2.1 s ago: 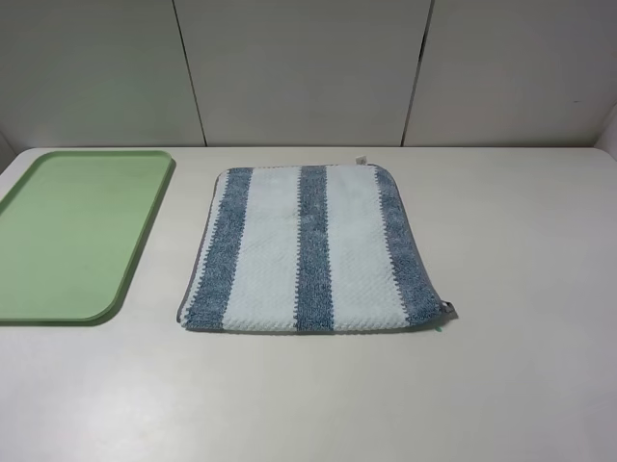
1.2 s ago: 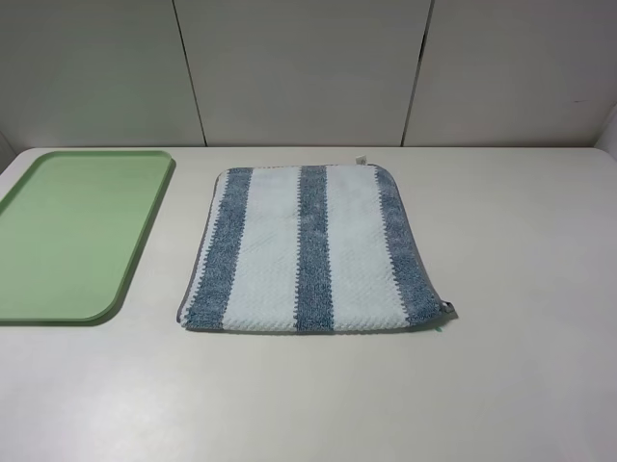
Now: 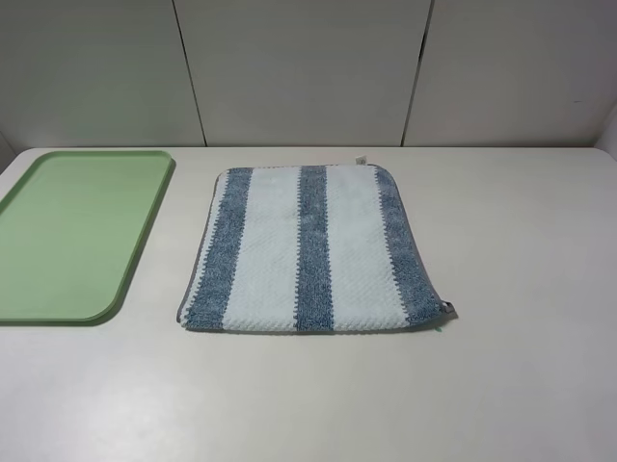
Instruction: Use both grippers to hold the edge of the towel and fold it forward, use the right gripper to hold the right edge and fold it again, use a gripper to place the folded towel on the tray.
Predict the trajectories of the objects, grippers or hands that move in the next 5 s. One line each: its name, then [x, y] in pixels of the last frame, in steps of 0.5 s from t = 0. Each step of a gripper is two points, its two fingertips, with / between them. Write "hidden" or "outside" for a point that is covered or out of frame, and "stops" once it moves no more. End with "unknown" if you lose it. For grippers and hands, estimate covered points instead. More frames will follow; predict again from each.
left gripper: outside outside outside [97, 151]/[108, 137] [141, 209]/[152, 198] [179, 256]/[191, 247] [203, 274]/[214, 265] [197, 289]/[206, 281] [193, 321]/[202, 309] [189, 340]/[200, 310] [189, 341]/[201, 303]
right gripper: outside outside outside [608, 80]/[601, 62] [491, 164]/[482, 151] [405, 224]/[394, 214] [395, 223]/[385, 214] [403, 261]/[395, 252] [423, 297]/[415, 280] [428, 319]/[422, 290] [422, 334]/[415, 296]

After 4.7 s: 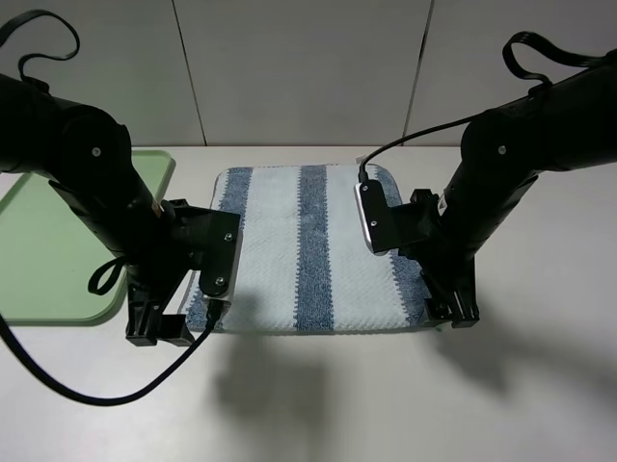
blue and white striped towel: [311, 251] [311, 251] [311, 251] [311, 251] [311, 252] [310, 254] [309, 257] [309, 258] [310, 257] [310, 257] [306, 263]
left gripper: [187, 345]/[200, 305] [190, 339]/[201, 303] [195, 334]/[205, 300] [197, 344]/[209, 306] [200, 350]/[211, 311] [203, 339]/[210, 314] [205, 329]/[209, 318] [206, 323]/[209, 316] [205, 318]/[209, 312] [203, 312]/[207, 307] [184, 322]/[187, 315]
right gripper: [428, 324]/[421, 291] [419, 340]/[411, 299] [417, 355]/[410, 307] [417, 355]/[410, 307] [415, 352]/[409, 308] [411, 341]/[406, 312] [406, 329]/[404, 315] [406, 322]/[404, 313] [408, 316]/[406, 308] [410, 310]/[407, 303] [413, 311]/[411, 303]

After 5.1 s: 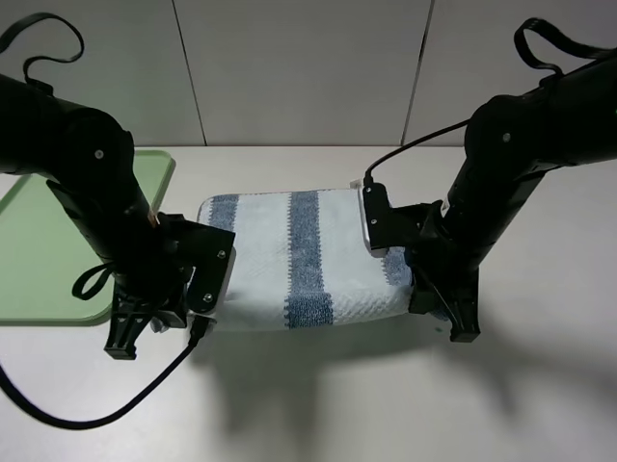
blue and white striped towel: [305, 264] [302, 274] [306, 291] [314, 300] [318, 291] [322, 282] [323, 276] [324, 271] [325, 283] stops
left gripper: [180, 324]/[184, 317] [165, 337]/[170, 328] [157, 357]/[163, 347] [155, 356]/[162, 346] [167, 319]/[174, 310] [180, 282]/[185, 274] [190, 264]/[194, 256] [197, 255]/[201, 247] [205, 283]/[210, 245] [211, 288]/[215, 241] [210, 266]/[214, 224]
right gripper: [414, 312]/[412, 303] [422, 317]/[421, 307] [445, 325]/[443, 314] [459, 321]/[457, 310] [451, 290]/[451, 279] [443, 258]/[444, 248] [435, 238]/[437, 229] [428, 226]/[430, 217] [447, 246]/[446, 233] stops

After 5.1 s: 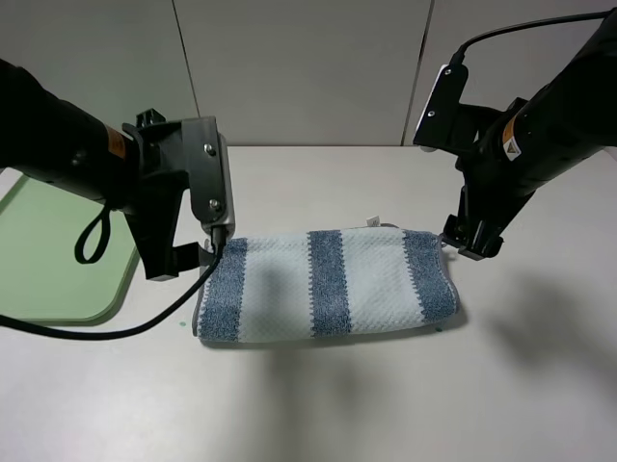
left gripper: [210, 262]/[214, 220] [206, 233]/[189, 199] [189, 231]/[160, 206] [80, 185]/[64, 175] outside outside outside outside outside outside outside
right gripper: [446, 244]/[446, 231] [446, 250]/[436, 231] [431, 260]/[423, 241] [406, 255]/[431, 247] [397, 254]/[424, 245] [398, 255]/[426, 247] [399, 255]/[426, 247] [397, 253]/[425, 245] [400, 251]/[427, 242] [408, 249]/[434, 240] [414, 249]/[440, 240]

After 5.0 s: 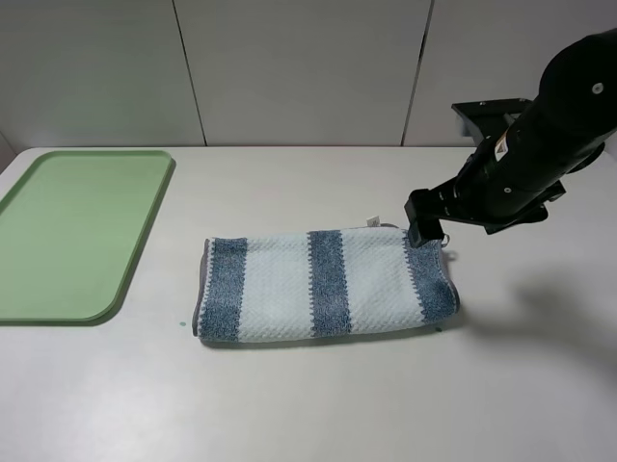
blue and white striped towel: [326, 286] [326, 286] [326, 286] [325, 285] [324, 285] [327, 282] [334, 280] [356, 279] [398, 271] [432, 256] [456, 250]
right gripper: [415, 246]/[440, 238] [406, 274]/[449, 261] [411, 280]/[454, 268] [408, 282]/[447, 271] [406, 284]/[440, 274] [411, 279]/[428, 274] [421, 276]/[426, 274] [442, 269]/[448, 267] [479, 246]/[484, 244] [505, 208]/[511, 207] [526, 194]/[531, 193]

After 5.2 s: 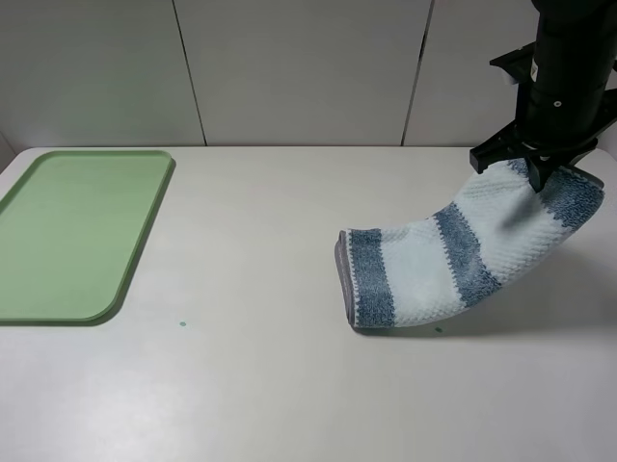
blue and white striped towel: [467, 248] [461, 250] [446, 256] [431, 261] [426, 263] [419, 267] [414, 276] stops
right gripper: [535, 191]/[541, 190] [524, 196]/[530, 195] [488, 200]/[494, 198] [454, 203]/[460, 201] [444, 208]/[450, 206] [430, 216]/[438, 214] [403, 226]/[466, 209] [395, 222]/[471, 202] [415, 200]/[500, 180] [459, 177]/[557, 157] [501, 167]/[610, 146]

